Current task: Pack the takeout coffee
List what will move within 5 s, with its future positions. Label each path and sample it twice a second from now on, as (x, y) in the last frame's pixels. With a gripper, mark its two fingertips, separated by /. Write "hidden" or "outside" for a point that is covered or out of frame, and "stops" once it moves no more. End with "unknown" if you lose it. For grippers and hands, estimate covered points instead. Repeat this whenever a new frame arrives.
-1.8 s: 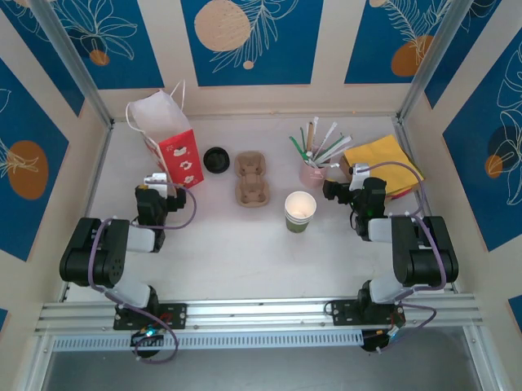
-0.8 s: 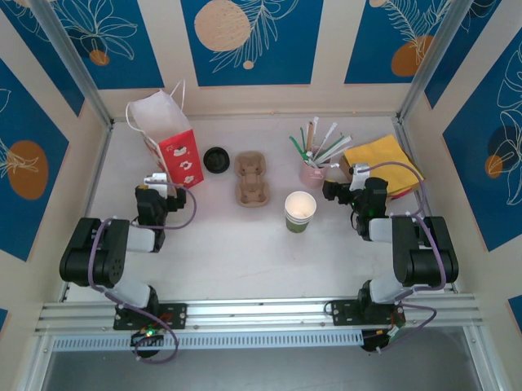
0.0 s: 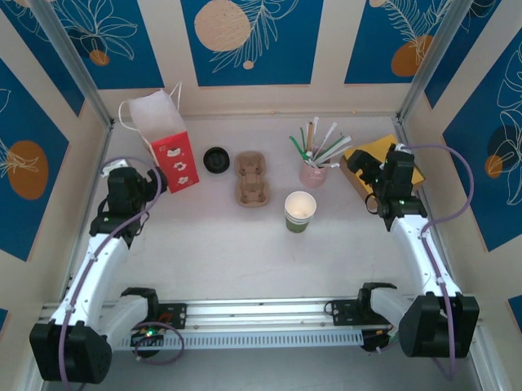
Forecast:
robot's left gripper: (128, 190)/(155, 174) (164, 206)/(193, 193) (194, 202)/(226, 198) (199, 201)/(231, 202) (205, 198)/(236, 200) (206, 198)/(237, 199) (217, 195)/(246, 195) (256, 197)/(278, 186) (281, 196)/(297, 184) (288, 196)/(302, 184) (289, 198)/(303, 186)
robot's right gripper: (358, 157)/(382, 173) (322, 176)/(344, 183) (310, 207)/(319, 208) (311, 211)/(316, 212) (316, 206)/(320, 207) (317, 206)/(317, 206) (319, 201)/(319, 201) stops

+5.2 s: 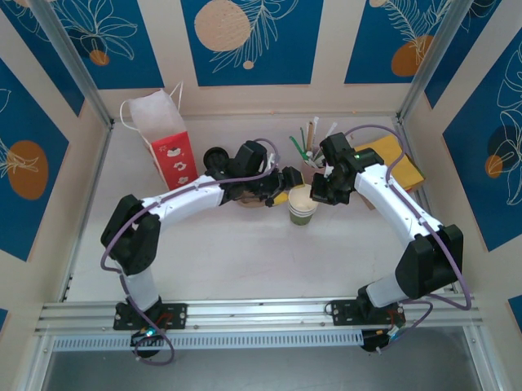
green paper cup: (303, 202) (305, 197) (308, 192) (305, 188) (283, 190) (265, 195) (259, 211) (252, 227) stops
robot's left gripper: (289, 198)/(304, 186) (287, 200)/(303, 189) (285, 193)/(304, 181) (263, 173)/(285, 159) (203, 170)/(227, 157) (180, 194)/(208, 183) (177, 198)/(206, 188) (177, 199)/(206, 190) (178, 200)/(207, 190) (189, 200)/(218, 191) (213, 175)/(237, 168)
robot's right gripper: (319, 200)/(320, 200) (320, 200)/(320, 200) (324, 196)/(324, 196) (327, 184)/(328, 184) (309, 175)/(309, 175) (278, 196)/(278, 196) (265, 217)/(266, 217) (267, 224)/(268, 224) (266, 224)/(270, 224) (266, 208)/(277, 207) (276, 184)/(305, 185)

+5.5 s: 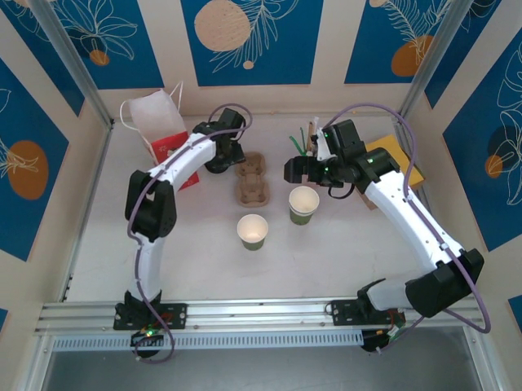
black cup lid: (216, 159) (216, 159) (216, 159) (214, 159) (214, 157) (214, 153) (223, 152) (232, 152) (242, 147) (249, 143) (253, 139)
robot's left gripper: (222, 165)/(236, 160) (221, 157)/(232, 153) (218, 156)/(227, 153) (221, 156)/(226, 155) (223, 157)/(223, 157) (223, 151)/(224, 151) (234, 146)/(235, 145) (239, 144)/(240, 143) (248, 146)/(248, 146) (255, 139)/(255, 139) (258, 137)/(258, 137)
robot's right gripper: (289, 174)/(318, 176) (296, 172)/(324, 175) (299, 173)/(327, 177) (301, 172)/(328, 177) (299, 172)/(327, 176) (295, 172)/(321, 176) (286, 168)/(310, 173) (276, 153)/(294, 166) (269, 141)/(280, 163) (263, 129)/(269, 155) (261, 123)/(263, 150)

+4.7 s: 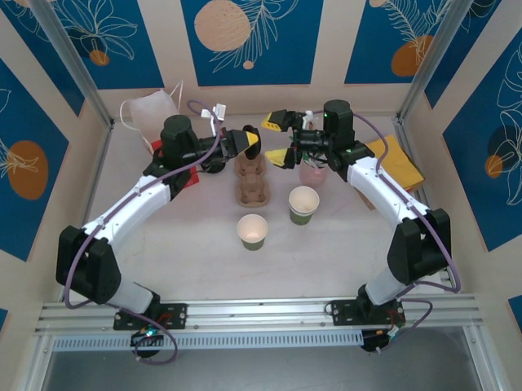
black cup lid: (251, 142) (254, 138) (258, 135) (260, 134) (261, 135) (264, 138) (267, 146) (263, 164) (256, 189) (253, 215) (249, 225)
robot's left gripper: (256, 139)/(256, 139) (258, 135)/(258, 135) (261, 131)/(261, 131) (263, 131)/(263, 131) (264, 131)/(264, 131) (263, 135)/(265, 132) (245, 146)/(254, 140) (209, 166)/(233, 158) (189, 178)/(217, 172) (185, 189)/(213, 184) (182, 193)/(211, 188)
robot's right gripper: (262, 125)/(266, 152) (261, 121)/(263, 148) (261, 122)/(262, 148) (262, 121)/(261, 145) (262, 123)/(261, 144) (264, 125)/(264, 145) (267, 137)/(270, 155) (260, 151)/(270, 164) (250, 186)/(267, 189) (249, 215)/(267, 209) (244, 228)/(261, 216)

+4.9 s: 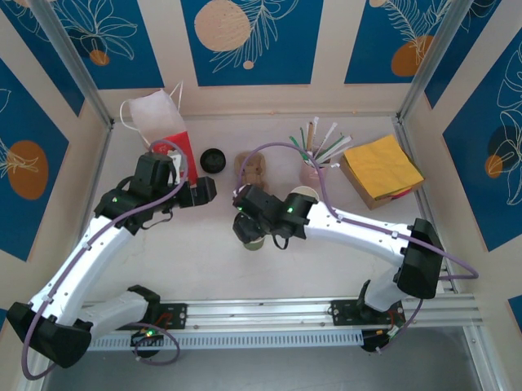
robot's left gripper: (182, 193)/(211, 187) (182, 195)/(211, 189) (182, 194)/(211, 189) (183, 195)/(211, 190) (183, 195)/(211, 190) (186, 196)/(214, 190) (207, 210)/(225, 207) (228, 220)/(242, 218) (233, 225)/(243, 224) stops
robot's right gripper: (244, 227)/(261, 215) (244, 230)/(261, 217) (246, 230)/(262, 218) (245, 232)/(263, 218) (244, 233)/(265, 217) (246, 223)/(268, 211) (260, 218)/(273, 216) (261, 219)/(273, 218) (261, 220)/(272, 219) (258, 216)/(269, 215) (256, 217)/(267, 217)

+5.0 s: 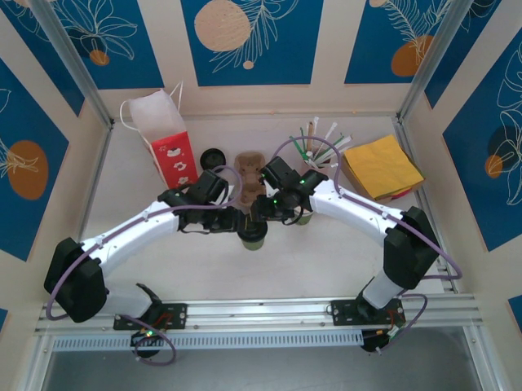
robot's right gripper: (256, 217)/(267, 217) (256, 218)/(266, 218) (260, 220)/(272, 219) (262, 224)/(272, 223) (262, 225)/(270, 225) (262, 225)/(270, 224) (259, 231)/(271, 229) (261, 233)/(271, 232) (261, 233)/(271, 232) (263, 223)/(273, 222) (262, 218)/(268, 218)

